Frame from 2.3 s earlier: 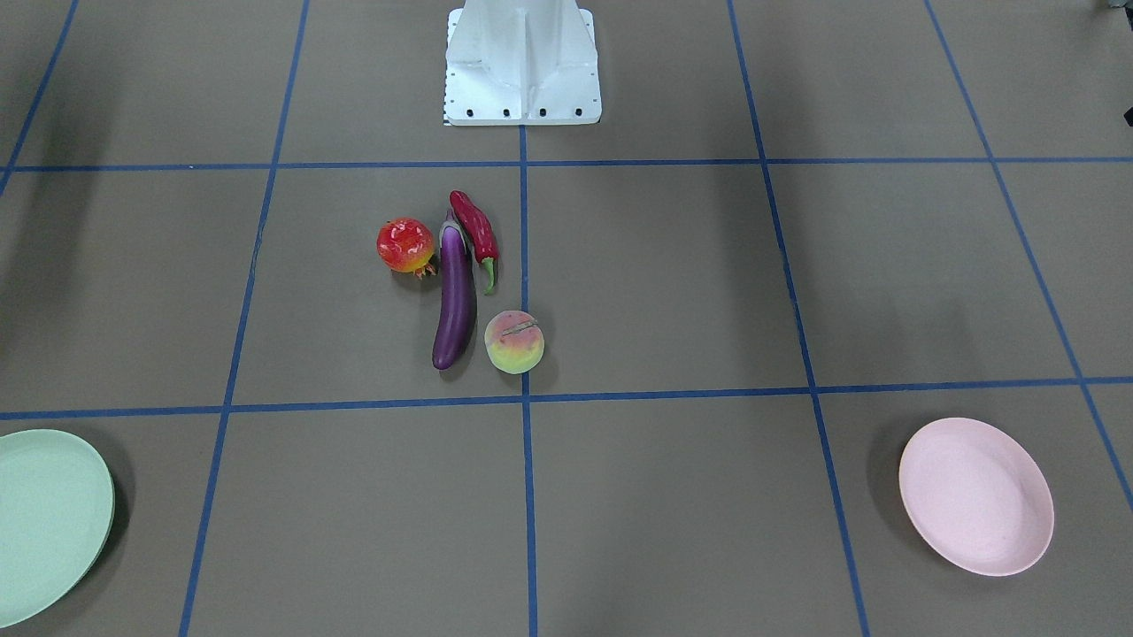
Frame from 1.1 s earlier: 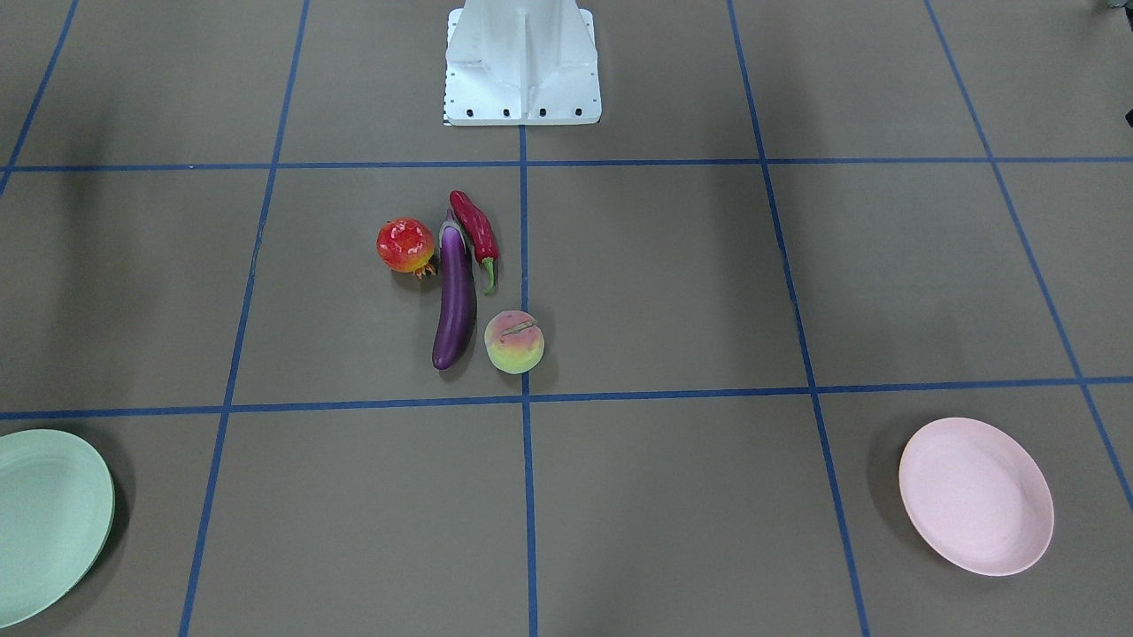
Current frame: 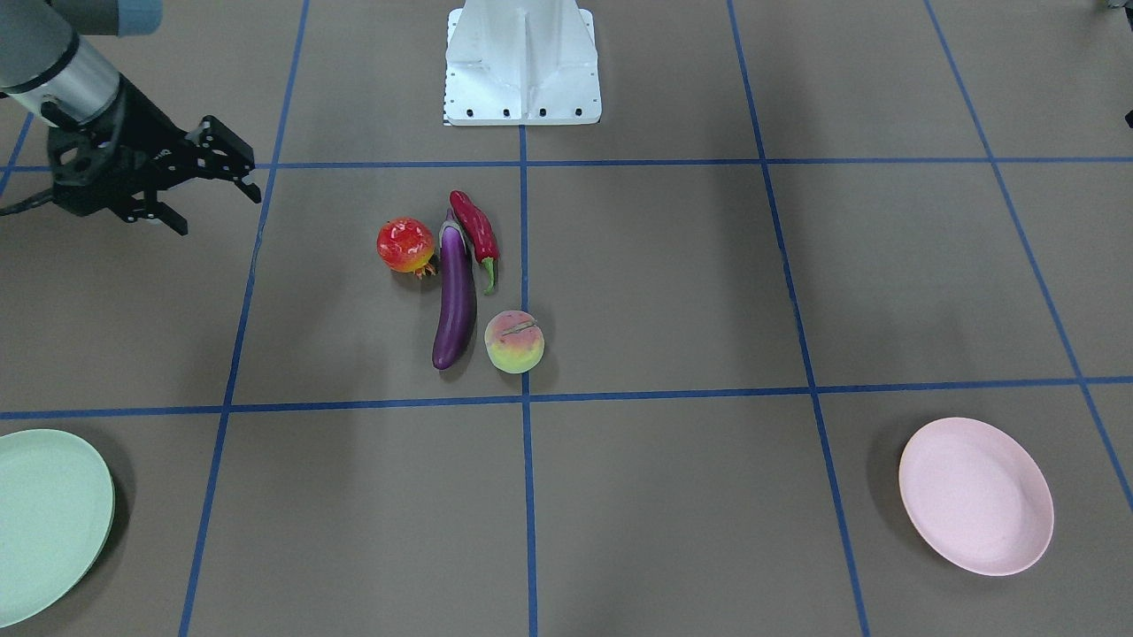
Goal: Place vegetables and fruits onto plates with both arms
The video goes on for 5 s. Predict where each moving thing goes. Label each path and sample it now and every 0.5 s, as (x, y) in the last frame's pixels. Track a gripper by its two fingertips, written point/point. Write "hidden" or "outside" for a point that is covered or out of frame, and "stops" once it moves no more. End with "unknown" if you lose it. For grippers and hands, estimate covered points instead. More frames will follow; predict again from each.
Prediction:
red pomegranate: (405, 246) (405, 246) (405, 246) (405, 246) (405, 247) (390, 259) (352, 289) (203, 401) (133, 462) (72, 518) (14, 570)
robot's right gripper: (259, 201)/(191, 230) (379, 230)/(315, 252) (434, 234)/(374, 252) (439, 236)/(381, 252) (432, 240)/(378, 256) (428, 247)/(377, 261) (381, 284)/(322, 299) (243, 382)/(175, 405) (124, 490)/(51, 514) (69, 517)/outside (136, 504)/(56, 514)

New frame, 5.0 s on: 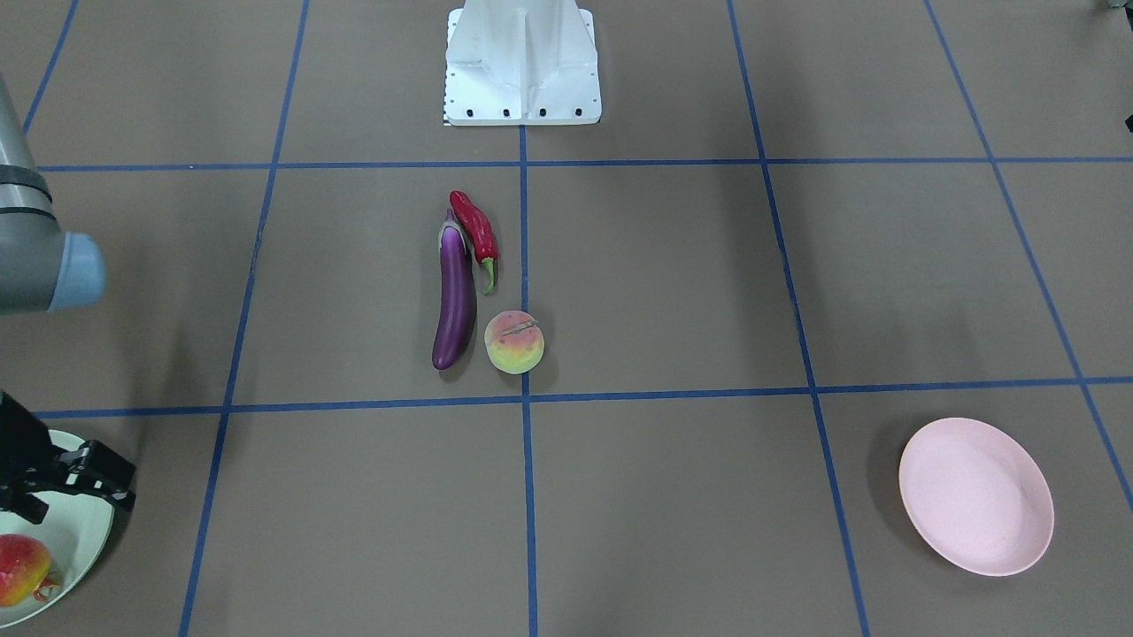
pink and yellow peach: (513, 341) (513, 341) (513, 341) (513, 341) (513, 341) (513, 341) (515, 342) (517, 343) (520, 349) (362, 404) (171, 468)
robot's left gripper: outside outside outside outside outside outside outside outside outside outside outside/(1129, 180)
robot's right gripper: (127, 507)/(46, 518) (305, 432)/(234, 435) (422, 324)/(352, 320) (468, 282)/(399, 278) (531, 292)/(463, 287) (549, 334)/(483, 333) (546, 338)/(482, 338) (550, 345)/(488, 346) (551, 349)/(497, 351) (460, 403)/(398, 411) (229, 465)/(154, 487)

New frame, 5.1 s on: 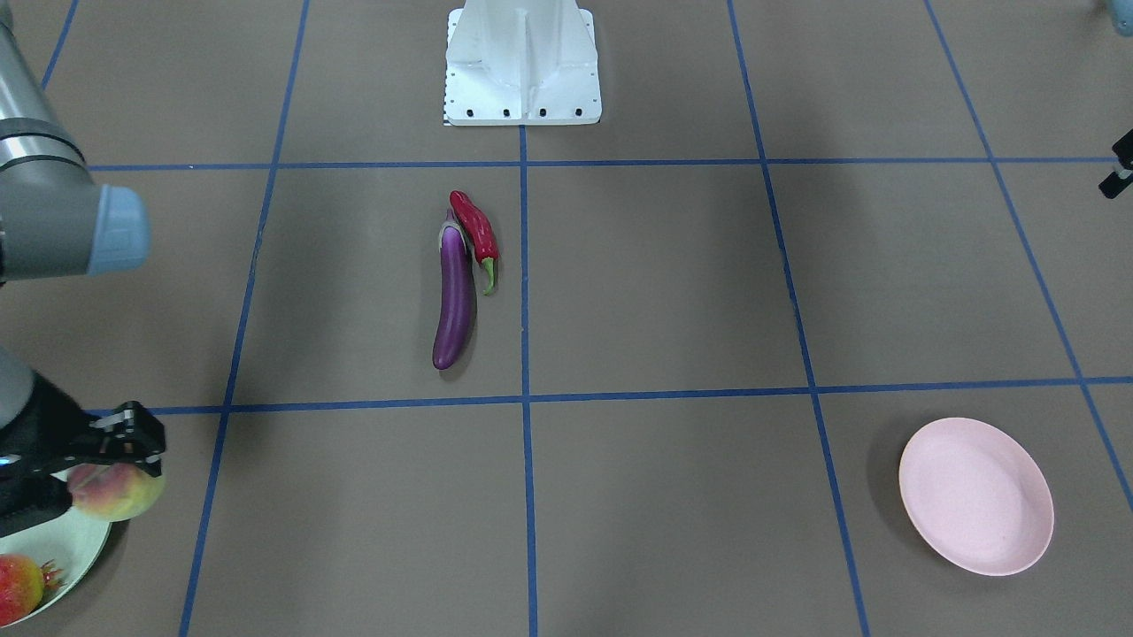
pink and yellow peach: (115, 487) (70, 492) (25, 498) (13, 494) (30, 483) stops
robot's left gripper: outside/(1107, 196) (1032, 252)/(967, 249) (880, 268)/(813, 261) (670, 223)/(606, 213) (543, 207)/(477, 207) (505, 264)/(441, 268) (516, 305)/(453, 308) (501, 312)/(438, 315) (497, 320)/(435, 322) (491, 324)/(435, 324) (471, 316)/(441, 317)
robot's right gripper: (159, 470)/(80, 498) (3, 477)/outside (1, 493)/outside (25, 485)/outside outside outside outside outside outside stops

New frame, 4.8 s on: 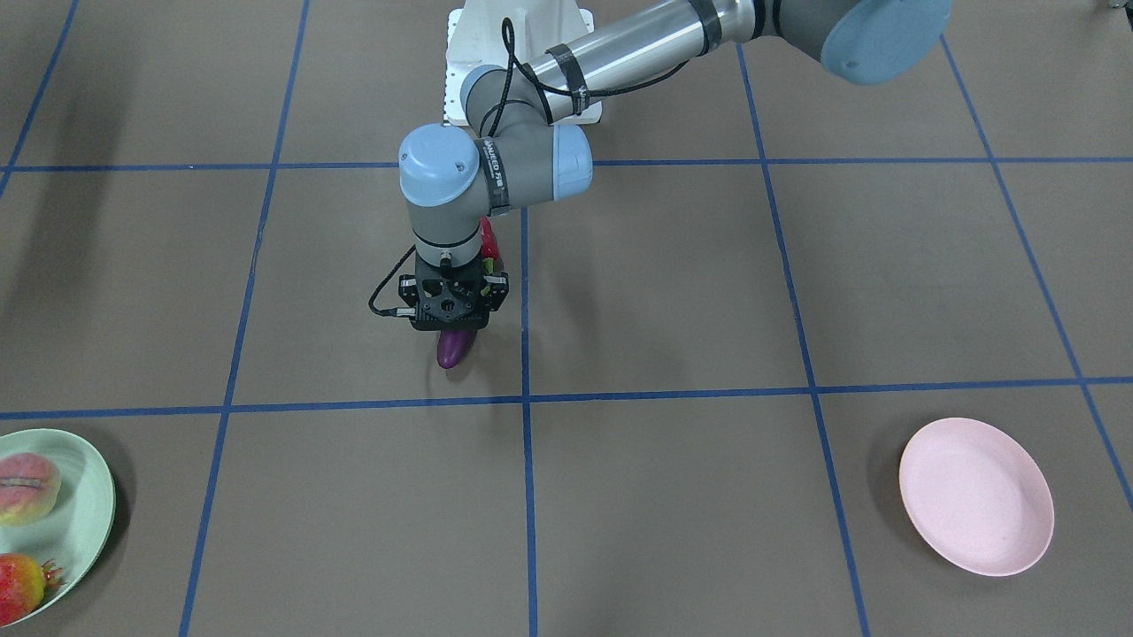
purple eggplant: (459, 296) (460, 310) (462, 324) (599, 365) (757, 411) (911, 455) (943, 464) (974, 472) (1000, 480) stops
robot's left gripper: (478, 320)/(441, 320) (461, 314)/(435, 315) (468, 337)/(441, 339) (558, 398)/(528, 396) (734, 468)/(703, 461) (919, 497)/(887, 485) (1003, 502)/(969, 490) (1017, 505)/(939, 479) (817, 429)/(746, 419) (581, 301)/(519, 304) (512, 235)/(455, 246)

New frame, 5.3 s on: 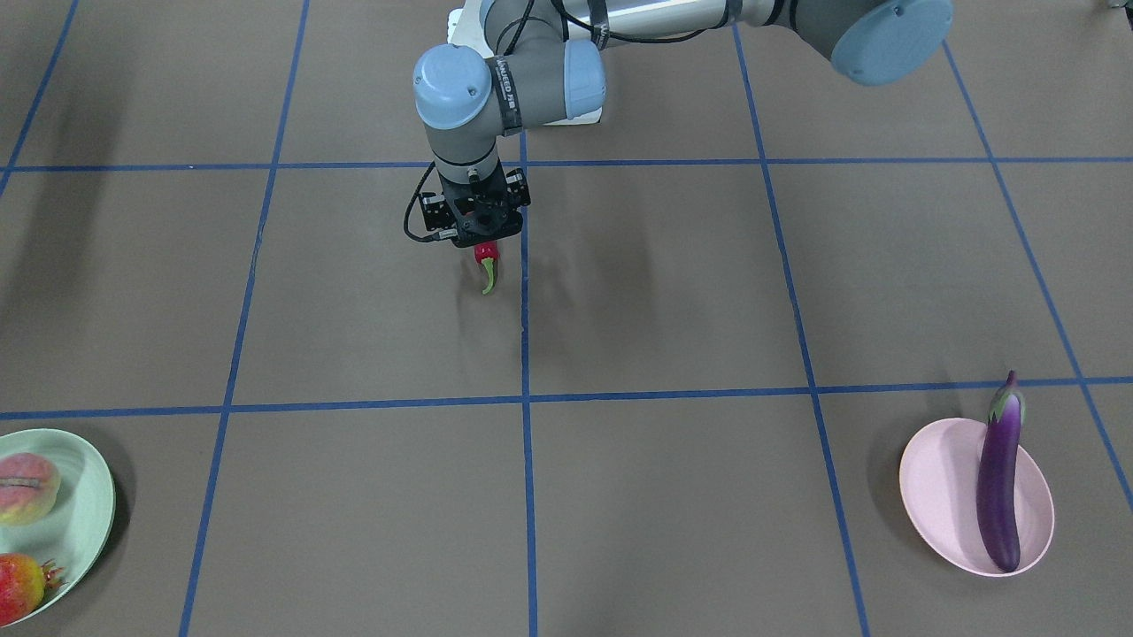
red chili pepper: (476, 235) (481, 241) (486, 247) (574, 290) (741, 369) (907, 448) (961, 481) (960, 491) stops
robot's left gripper: (509, 221)/(456, 234) (512, 231)/(463, 243) (493, 240)/(474, 244) (548, 288)/(526, 290) (730, 397)/(706, 393) (928, 482)/(902, 474) (1016, 499)/(972, 486) (1036, 493)/(953, 470) (1099, 380)/(1019, 361) outside/(1104, 216) outside

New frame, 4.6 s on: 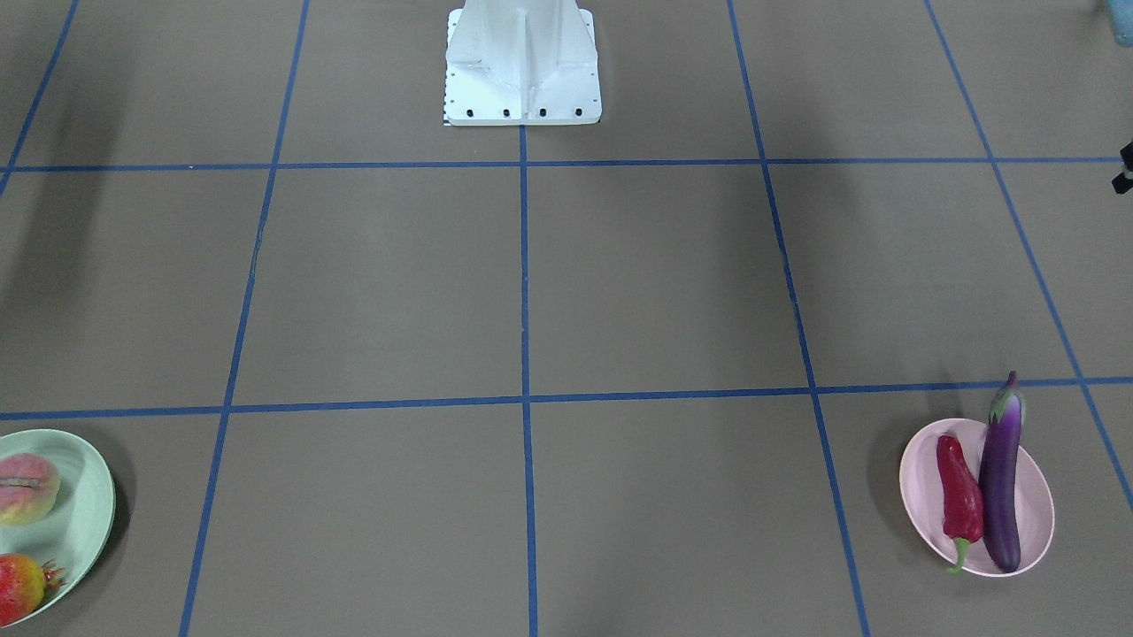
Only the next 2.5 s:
robot's left gripper: outside/(1123, 190) outside outside outside stops

